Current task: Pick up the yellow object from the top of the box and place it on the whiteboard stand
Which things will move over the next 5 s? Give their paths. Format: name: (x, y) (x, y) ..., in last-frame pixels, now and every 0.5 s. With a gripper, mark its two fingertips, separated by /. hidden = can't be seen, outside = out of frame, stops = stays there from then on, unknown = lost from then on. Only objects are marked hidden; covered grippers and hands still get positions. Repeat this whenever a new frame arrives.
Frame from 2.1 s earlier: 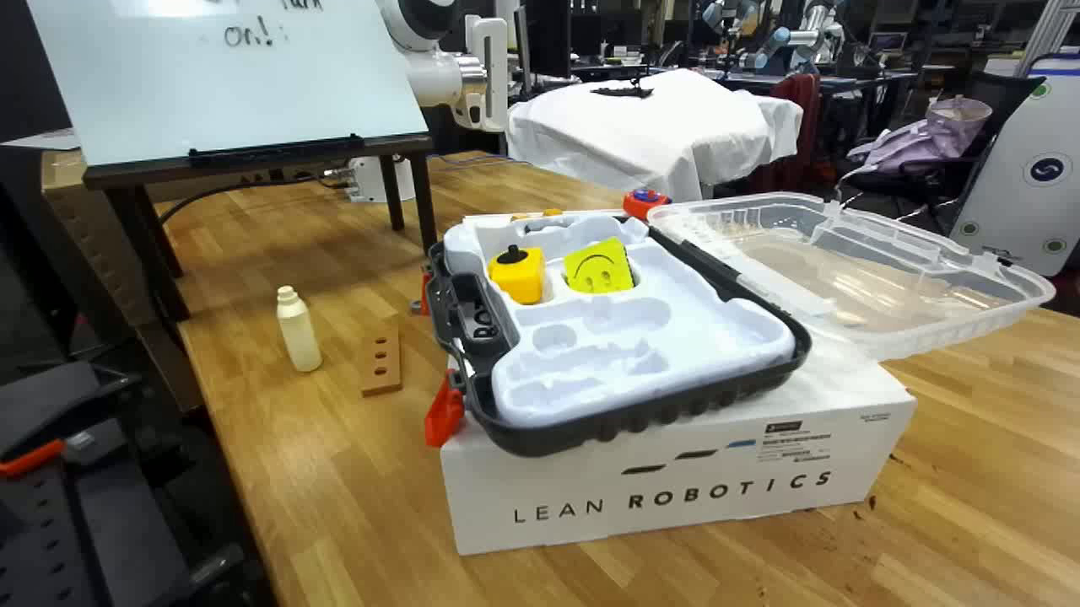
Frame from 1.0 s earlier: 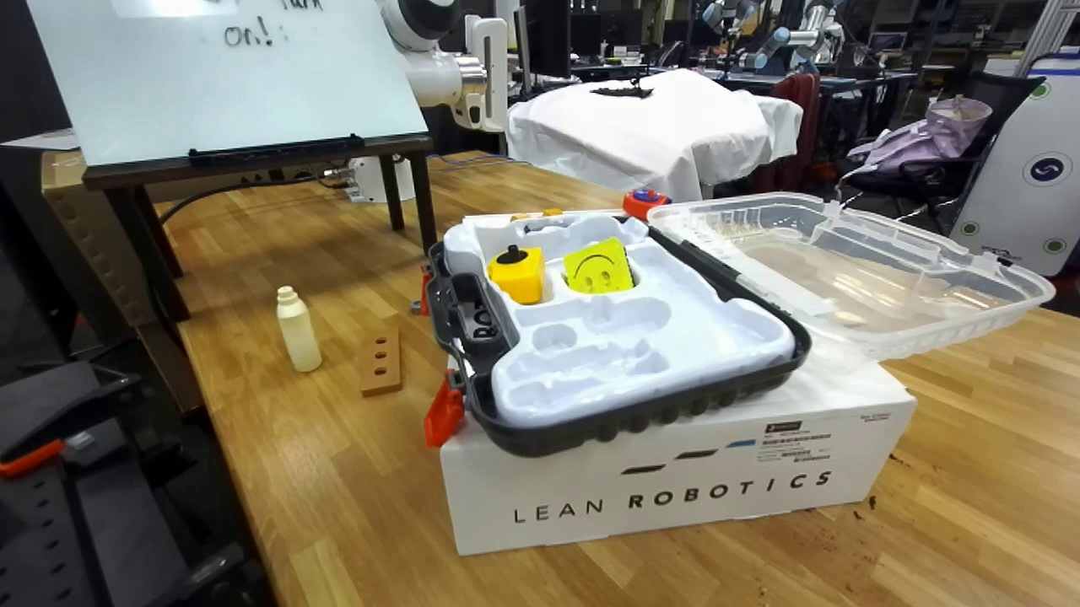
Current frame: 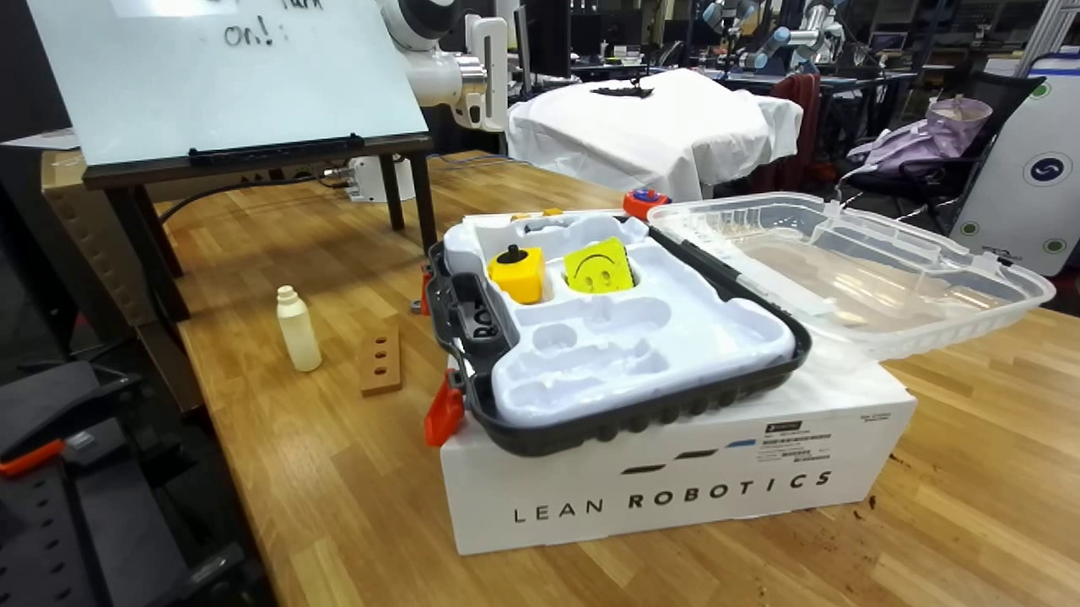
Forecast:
gripper: outside outside outside outside (449, 43)/(411, 48) (461, 59)/(423, 64) (463, 78)/(425, 81) (494, 167)/(462, 154) (523, 195)/(491, 179) (524, 193)/(492, 178) (534, 191)/(497, 177)

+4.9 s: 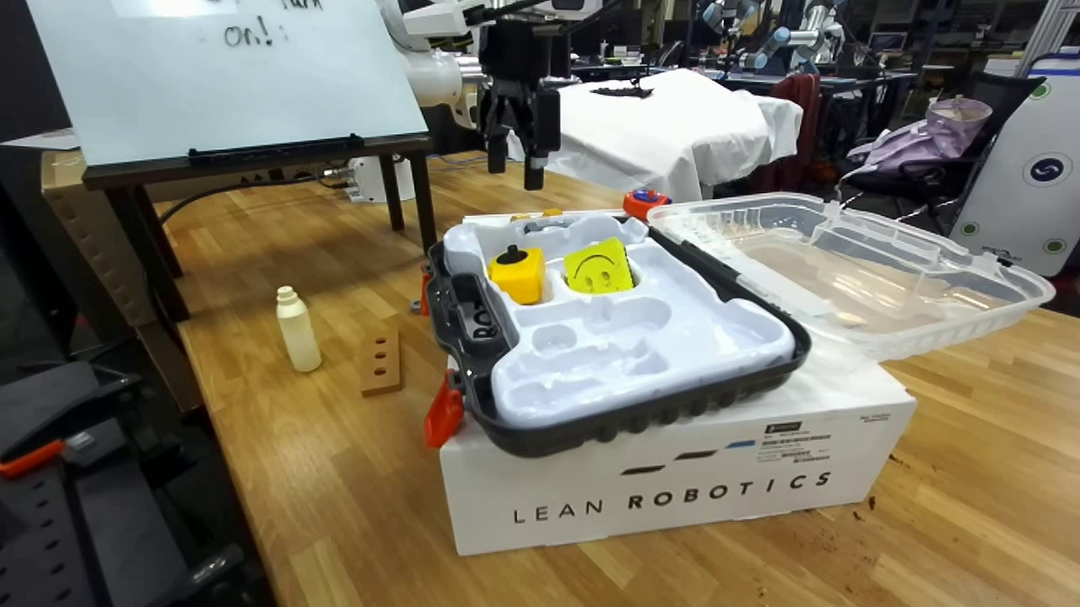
yellow toy bolt: (535, 219) (535, 219) (535, 219) (535, 219) (530, 218) (511, 194) (486, 154) (445, 137) (398, 128) (353, 120) (328, 117)
gripper: (534, 189)/(498, 174) (548, 205)/(502, 192) (557, 224)/(509, 210) (553, 232)/(512, 219) (538, 231)/(521, 225) (535, 223)/(526, 220) (506, 170)/(496, 168) (453, 136)/(443, 135) (405, 132)/(397, 131) (363, 131)/(356, 130) (328, 125)/(322, 124)

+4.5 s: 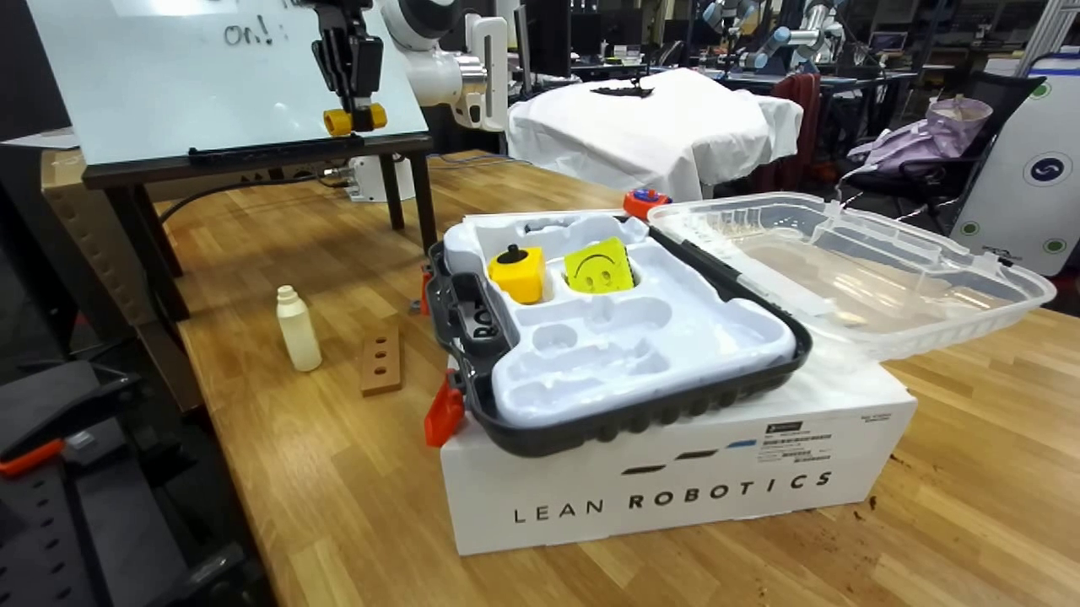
yellow toy bolt: (354, 120) (330, 117) (305, 114) (282, 112) (292, 125) (301, 132) (306, 132) stops
gripper: (365, 131)/(359, 130) (330, 126)/(324, 125) (306, 119)/(299, 116) (294, 124)/(288, 119) (299, 138)/(292, 133) (313, 144)/(307, 139) (318, 145)/(304, 133) (319, 144)/(303, 131) (319, 143)/(303, 130) (343, 111)/(324, 102) (357, 91)/(338, 84)

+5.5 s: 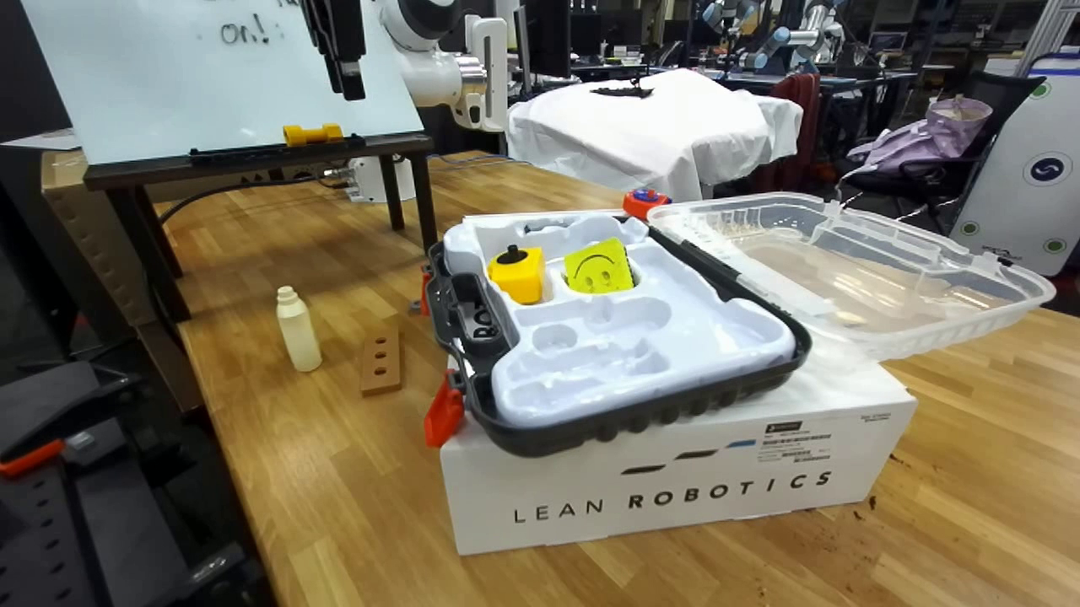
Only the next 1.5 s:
gripper: (358, 96)/(346, 90) (315, 101)/(311, 94) (259, 128)/(263, 119) (262, 130)/(265, 122)

